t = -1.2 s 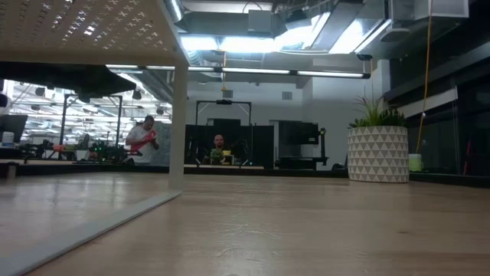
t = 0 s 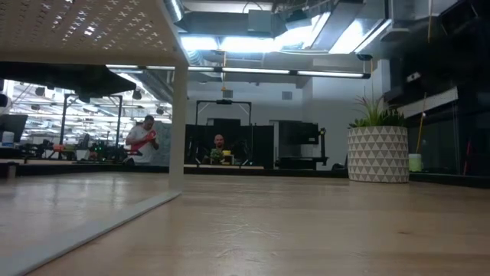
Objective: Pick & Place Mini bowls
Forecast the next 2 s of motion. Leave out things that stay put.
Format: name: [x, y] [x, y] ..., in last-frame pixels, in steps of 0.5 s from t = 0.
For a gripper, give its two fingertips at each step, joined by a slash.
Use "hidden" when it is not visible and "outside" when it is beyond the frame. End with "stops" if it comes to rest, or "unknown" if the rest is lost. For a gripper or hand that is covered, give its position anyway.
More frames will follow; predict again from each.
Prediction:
robot's right gripper: [399, 47]/[390, 53] [415, 52]/[405, 57] stops

